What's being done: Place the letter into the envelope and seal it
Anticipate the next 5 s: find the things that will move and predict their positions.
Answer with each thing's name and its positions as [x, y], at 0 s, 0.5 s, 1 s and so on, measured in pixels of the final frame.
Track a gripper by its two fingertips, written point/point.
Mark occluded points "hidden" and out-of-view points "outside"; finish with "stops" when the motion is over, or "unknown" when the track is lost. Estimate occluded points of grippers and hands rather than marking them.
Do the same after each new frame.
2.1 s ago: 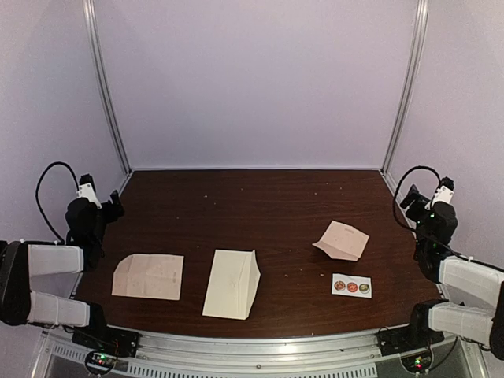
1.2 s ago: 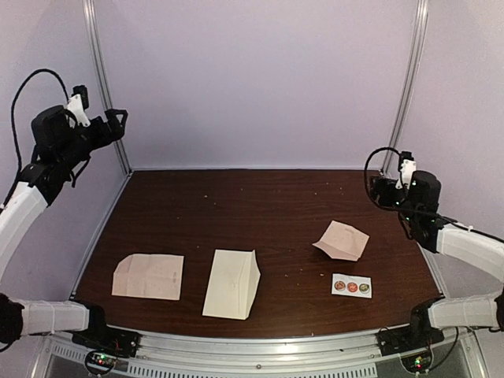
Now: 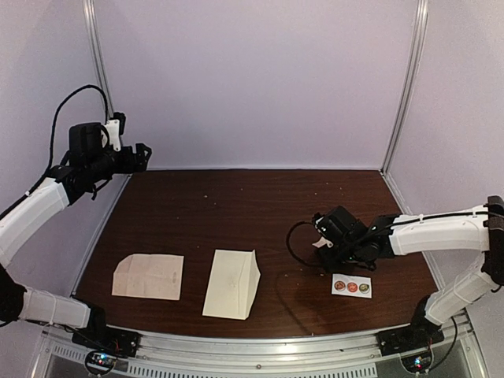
folded cream and pink letter: [342, 241] [342, 241] [324, 218] [304, 194] [293, 190] [286, 195] [285, 198] [285, 197] [283, 195] stops
robot's left gripper: [123, 152]/[150, 152] [123, 152]/[150, 152] [133, 153]/[159, 153] [210, 202]/[226, 209] [248, 203]/[258, 214] [259, 194]/[264, 201] [265, 195]/[268, 198] [267, 197]/[267, 197] [266, 197]/[266, 197] stops
robot's right gripper: [320, 258]/[336, 248] [328, 252]/[332, 250] [320, 215]/[320, 215] [304, 168]/[304, 168] [306, 182]/[306, 182] [300, 190]/[300, 190] [296, 192]/[296, 192] [297, 189]/[297, 189] [311, 182]/[317, 180] [314, 187]/[312, 184] [297, 196]/[297, 196]

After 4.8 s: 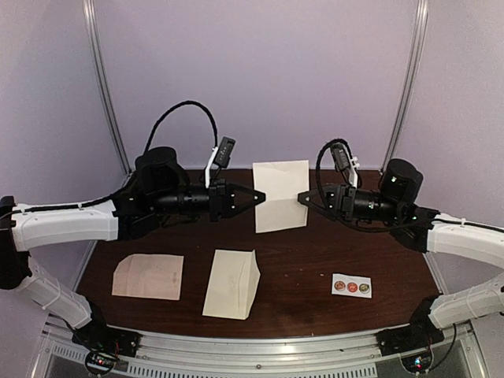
folded cream and pink letter: [281, 196] [282, 191] [281, 190] [281, 187] [266, 174] [264, 199] [264, 208] [261, 221] [261, 223] [259, 227] [254, 223]
robot's left gripper: [264, 197]/[264, 197] [262, 194]/[267, 199] [263, 198]/[265, 200] [262, 196]/[262, 196] [251, 175]/[251, 175] [247, 200]/[247, 200] [249, 205]/[249, 205] [249, 207]/[249, 207] [249, 203]/[248, 209] [247, 199]/[247, 213] [248, 208]/[248, 208]
robot's right gripper: [299, 197]/[298, 196] [298, 189]/[298, 189] [297, 186]/[297, 186] [298, 188]/[298, 188] [314, 165]/[325, 165] [280, 181]/[285, 175] [267, 205]/[273, 196] [260, 216]/[265, 209] [262, 215]/[262, 215] [260, 219]/[260, 219] [258, 216]/[262, 210]

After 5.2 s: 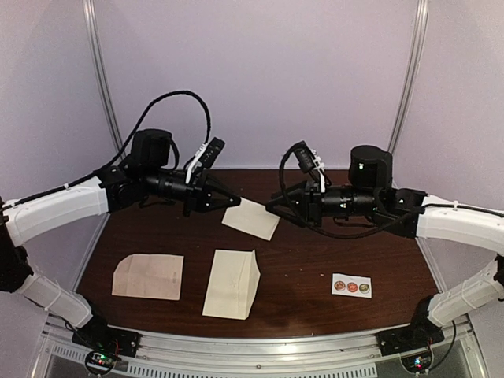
folded cream and pink letter: [251, 219] [247, 194] [250, 188] [257, 230] [255, 234] [256, 236] [256, 233] [252, 216] [245, 189] [243, 185] [252, 181]
robot's left gripper: [240, 201]/[240, 201] [228, 179]/[228, 179] [220, 164]/[224, 175] [240, 194]/[243, 202] [253, 218]/[254, 223] [255, 224]/[255, 226] [257, 227]/[257, 228] [252, 203]/[252, 203] [237, 181]/[237, 181] [233, 177]/[233, 177] [232, 176]/[232, 176]
robot's right gripper: [266, 207]/[271, 199] [257, 200]/[260, 196] [262, 186]/[262, 186] [264, 225]/[264, 225] [263, 232]/[263, 232] [263, 233]/[263, 233] [263, 232]/[263, 232] [278, 220]/[287, 203] [272, 189]/[279, 185] [254, 184]/[257, 182] [251, 187]/[251, 187]

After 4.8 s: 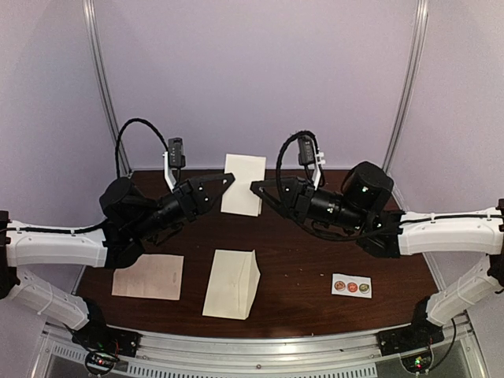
folded cream and pink letter: [243, 185] [263, 176] [281, 185] [284, 191] [284, 200] [284, 210] [279, 225] [263, 247] [265, 261] stops
cream envelope: [232, 283] [232, 283] [232, 283] [232, 283] [238, 282] [245, 280] [252, 278] [252, 278] [251, 279] [254, 278] [257, 276]
robot's left gripper: [232, 176]/[232, 176] [230, 194]/[234, 195] [212, 267]/[227, 273] [214, 287]/[228, 295] [226, 289]/[239, 296] [240, 291]/[254, 298] [221, 261]/[234, 258] [217, 277]/[229, 273] [220, 278]/[232, 274] [226, 276]/[236, 273] [229, 275]/[238, 272]
robot's right gripper: [251, 186]/[253, 185] [265, 178]/[265, 178] [290, 190]/[290, 190] [291, 192]/[291, 192] [291, 195]/[291, 195] [293, 198]/[293, 198] [283, 224]/[283, 224] [266, 246]/[266, 246] [267, 258]/[267, 258] [270, 262]/[270, 262] [268, 262]/[268, 262]

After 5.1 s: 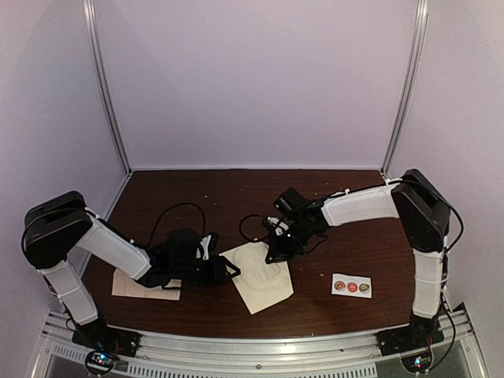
robot's left gripper: [230, 275]/[239, 272] [231, 275]/[240, 271] [223, 273]/[233, 270] [223, 272]/[232, 270] [226, 271]/[234, 268] [227, 270]/[235, 268] [228, 270]/[236, 268] [226, 269]/[235, 267] [219, 265]/[228, 261] [222, 263]/[231, 260] [224, 263]/[233, 260]
robot's right gripper: [267, 262]/[267, 262] [259, 264]/[259, 264] [257, 256]/[265, 255] [258, 253]/[264, 252] [258, 258]/[264, 256] [256, 263]/[263, 262] [250, 266]/[256, 264] [247, 264]/[257, 261] [246, 252]/[258, 249] [244, 256]/[255, 254] [242, 256]/[252, 255]

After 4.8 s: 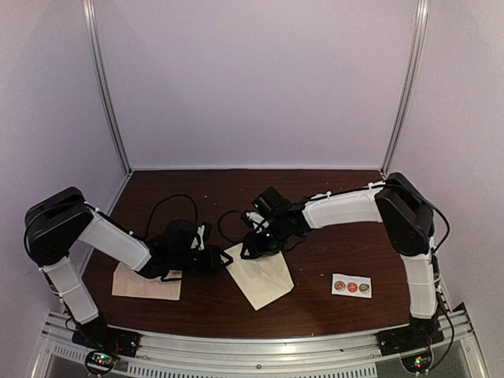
creased pink paper sheet: [149, 276] [149, 276] [149, 276] [149, 276] [149, 276] [153, 274] [178, 276] [192, 279] stops
robot's left gripper: [223, 263]/[232, 260] [224, 263]/[233, 260] [214, 231]/[231, 228] [171, 237]/[198, 233] [146, 258]/[173, 248] [145, 273]/[171, 262] [173, 269]/[195, 263] [208, 255]/[232, 250] [169, 255]/[193, 247] [170, 272]/[192, 264] [174, 276]/[195, 268]
robot's right gripper: [242, 257]/[253, 255] [241, 255]/[252, 254] [249, 213]/[269, 212] [275, 207]/[299, 206] [275, 230]/[296, 225] [270, 237]/[290, 233] [269, 237]/[289, 234] [266, 242]/[284, 241] [248, 266]/[263, 264] [232, 277]/[245, 277] [221, 282]/[232, 282]

